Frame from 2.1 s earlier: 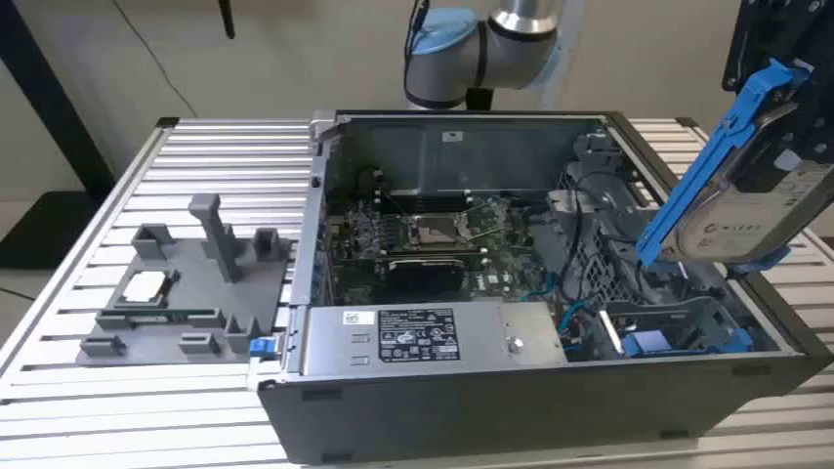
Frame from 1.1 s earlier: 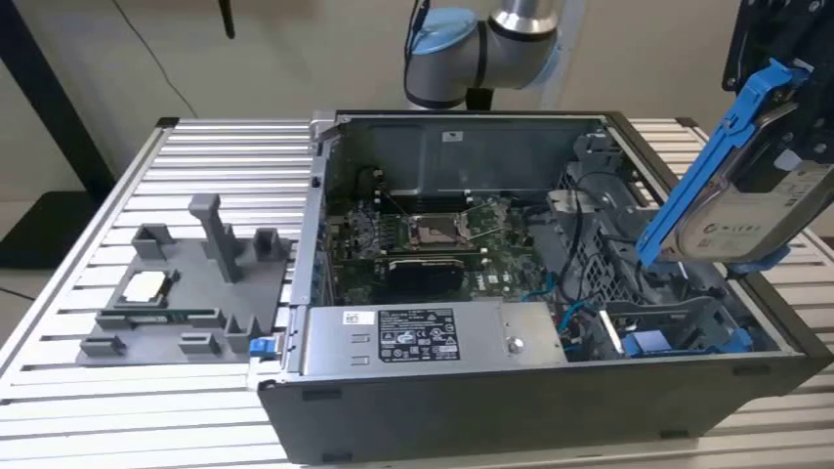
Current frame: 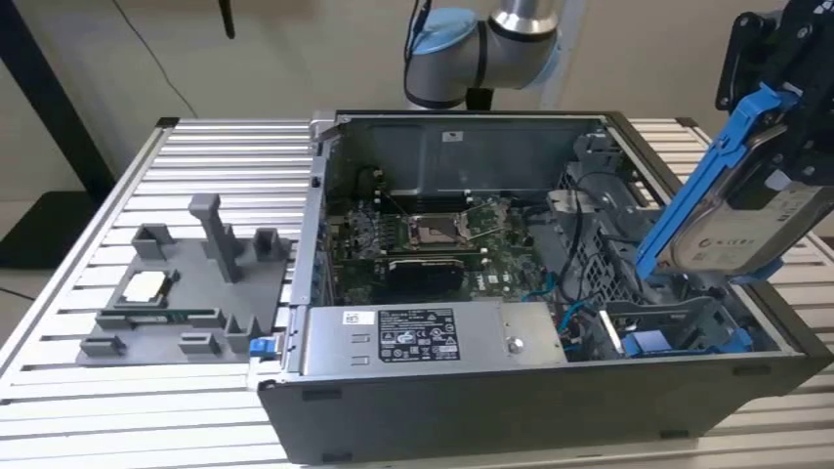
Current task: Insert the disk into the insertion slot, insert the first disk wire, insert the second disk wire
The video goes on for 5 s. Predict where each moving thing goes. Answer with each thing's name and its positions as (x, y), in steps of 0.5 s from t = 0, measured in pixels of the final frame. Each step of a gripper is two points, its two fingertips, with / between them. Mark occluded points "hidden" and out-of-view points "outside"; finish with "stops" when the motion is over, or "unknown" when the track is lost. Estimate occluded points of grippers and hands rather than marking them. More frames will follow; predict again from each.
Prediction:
hard disk in blue caddy: (739, 194) (732, 203) (726, 212) (721, 220) (717, 227) (712, 234) (709, 240) (705, 245) (701, 251) (696, 255) (693, 254)
gripper: (721, 183)/(742, 204) (716, 192)/(736, 214) (710, 202)/(730, 223) (708, 211)/(727, 233) (705, 219)/(724, 241) (702, 224)/(720, 246) (697, 229)/(715, 251) (694, 236)/(711, 258) (690, 241)/(708, 263) (687, 245)/(704, 267) (683, 243)/(700, 265)

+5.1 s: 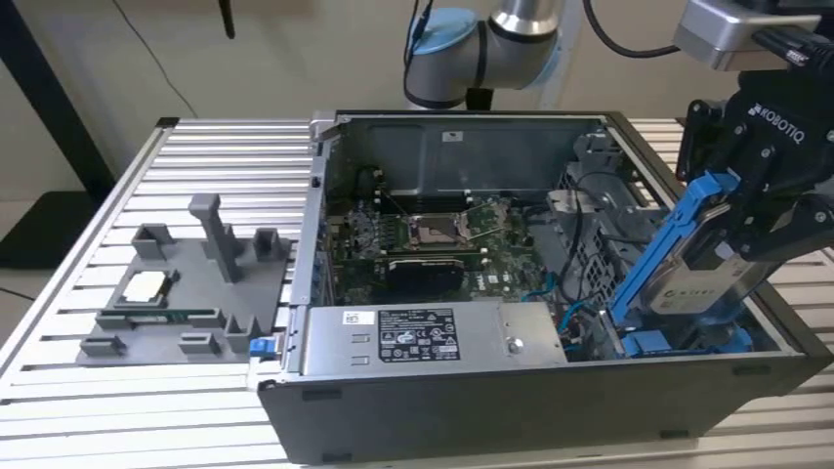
hard disk in blue caddy: (692, 254) (692, 257) (692, 259) (688, 263) (683, 268) (679, 274) (664, 311) (655, 334) stops
gripper: (682, 243)/(699, 265) (683, 246)/(700, 268) (683, 247)/(699, 268) (679, 250)/(695, 272) (673, 256)/(688, 277) (668, 263)/(682, 284) (666, 266)/(680, 287) (664, 262)/(683, 290) (666, 258)/(685, 286) (664, 252)/(683, 280) (659, 244)/(677, 271)

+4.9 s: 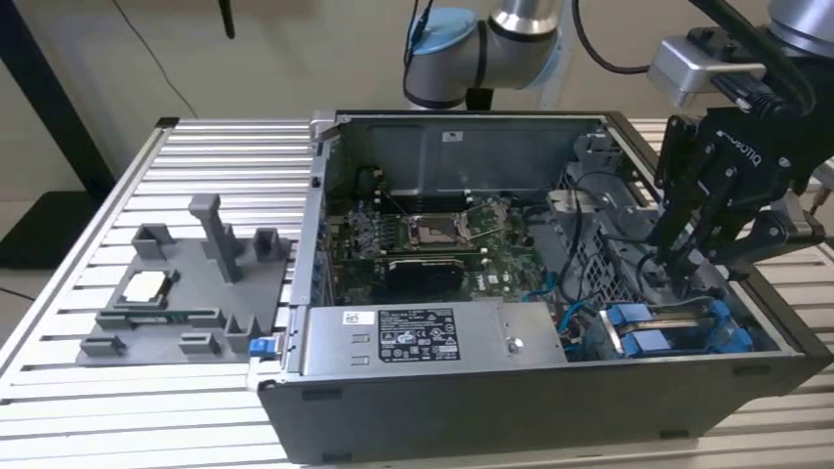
gripper: (660, 245)/(678, 272) (658, 240)/(676, 268) (660, 241)/(679, 268) (659, 241)/(679, 268) (657, 243)/(675, 266) (658, 245)/(672, 264) (661, 249)/(668, 259) (661, 250)/(667, 258) (661, 250)/(667, 258) (661, 251)/(667, 259) (665, 256)/(672, 264)

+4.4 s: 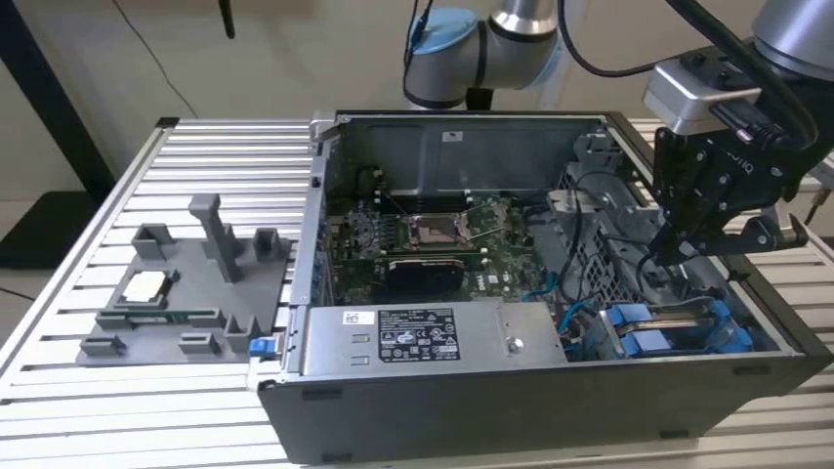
gripper: (661, 250)/(667, 259) (664, 255)/(670, 263) (672, 260)/(679, 268) (676, 268)/(683, 276) (677, 275)/(684, 283) (679, 279)/(685, 288) (679, 284)/(686, 292) (685, 289)/(691, 298) stops

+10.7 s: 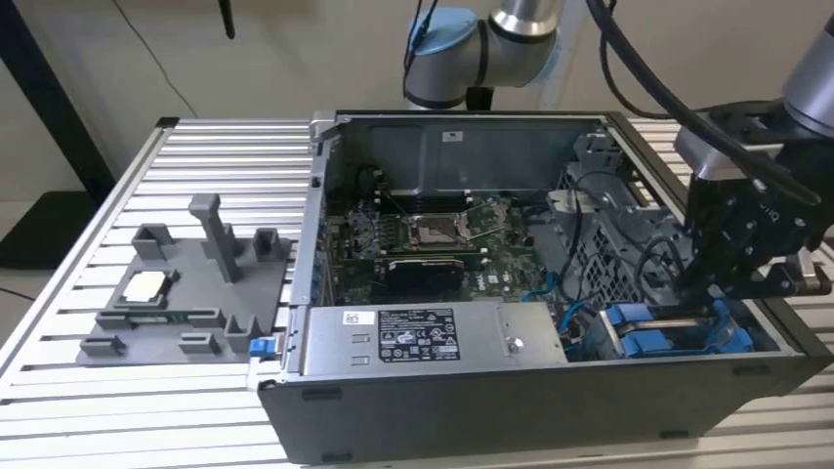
black disk cable: (661, 271) (662, 269) (664, 268) (665, 266) (667, 265) (670, 264) (674, 264) stops
gripper: (688, 286)/(698, 301) (693, 280)/(703, 295) (695, 273)/(705, 288) (690, 259)/(699, 274) (700, 251)/(709, 266) (712, 250)/(721, 266) (719, 257)/(729, 274) (724, 261)/(734, 277) (734, 262)/(744, 279) (735, 259)/(743, 276) (729, 249)/(737, 265)

